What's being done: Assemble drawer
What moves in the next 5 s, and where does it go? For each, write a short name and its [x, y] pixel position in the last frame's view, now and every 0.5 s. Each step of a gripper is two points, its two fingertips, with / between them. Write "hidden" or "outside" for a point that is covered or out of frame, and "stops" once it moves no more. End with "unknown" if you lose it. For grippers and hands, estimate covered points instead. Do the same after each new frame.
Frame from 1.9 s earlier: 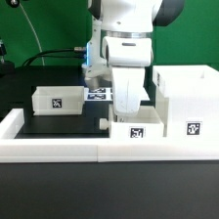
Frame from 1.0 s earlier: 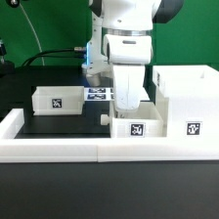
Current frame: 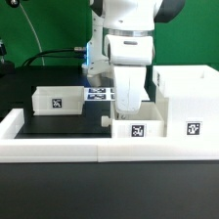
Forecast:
white drawer with knob: [134, 123] [134, 125] [135, 125] [135, 125] [136, 125] [137, 125] [138, 125] [139, 126] [142, 127] stops
gripper: [122, 119]/[122, 118] [123, 120]/[123, 119] [124, 120]/[124, 119] [123, 120]/[123, 120] [125, 120]/[125, 119] [126, 121]/[126, 120] [127, 121]/[127, 121] [127, 122]/[127, 121] [133, 123]/[132, 122] [132, 123]/[132, 122] [132, 111]/[130, 101]

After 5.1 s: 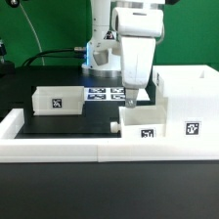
white drawer with knob: [143, 127] [143, 127] [143, 127] [143, 127] [144, 127] [150, 126] [153, 126] stops
gripper: [131, 107]/[129, 97] [104, 98]/[103, 89] [92, 111]/[90, 99] [86, 123]/[83, 110] [102, 126]/[100, 112] [114, 126]/[113, 112] [115, 126]/[119, 111] [115, 126]/[121, 111] [113, 127]/[116, 112] [113, 127]/[114, 112] [117, 129]/[115, 113]

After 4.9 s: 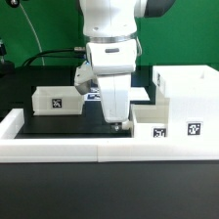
white drawer with knob: [154, 126] [155, 127] [154, 127] [156, 127] [166, 127] [171, 127] [174, 127] [178, 127] stops
gripper: [116, 129]/[114, 113] [117, 130]/[118, 114] [116, 130]/[115, 114] [118, 129]/[111, 113] [140, 129]/[135, 112] [132, 130]/[127, 113] [128, 130]/[124, 113] [140, 130]/[136, 113] [136, 131]/[133, 113] [105, 124]/[107, 108] [82, 98]/[89, 86]

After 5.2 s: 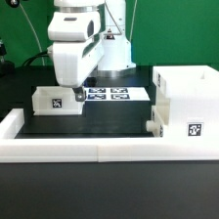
white drawer with knob: [59, 100] [59, 100] [59, 100] [59, 100] [59, 100] [59, 100] [59, 100] [59, 101] [63, 97] [68, 92] [72, 92]
gripper: [81, 99]/[89, 86] [70, 99]/[88, 87] [61, 90]/[88, 83] [62, 89]/[92, 85] [63, 95]/[92, 94] [67, 103]/[95, 101] [68, 103]/[91, 101] [79, 102]/[81, 102] [79, 102]/[81, 102] [88, 91]/[90, 91] [89, 90]/[91, 90]

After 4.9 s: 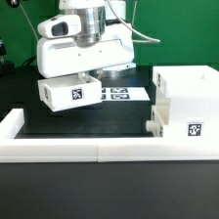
white drawer with knob: [70, 92] [79, 93] [88, 92] [90, 92] [99, 95] [108, 98] [117, 102] [125, 104] [135, 105] [134, 105] [132, 106]
gripper: [89, 90]/[91, 90] [89, 91]/[90, 91] [92, 90]/[93, 89] [91, 90]/[92, 89] [101, 93]/[102, 93] [101, 94]/[102, 94] [116, 98]/[116, 98] [118, 101]/[118, 100] [124, 100]/[124, 100] [124, 101]/[123, 100] [123, 101]/[123, 101]

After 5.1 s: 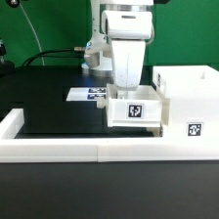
white drawer with knob: [132, 106] [130, 102] [134, 103] [138, 103] [140, 103] [144, 103] [150, 104] stops
gripper: [122, 101]/[122, 101] [120, 97]/[120, 96] [124, 98]/[124, 97] [130, 97]/[130, 97] [130, 98]/[130, 97] [131, 98]/[130, 98] [139, 100]/[138, 100] [139, 100]/[139, 98] [134, 84]/[131, 76] [122, 88]/[118, 79] [95, 97]/[94, 86]

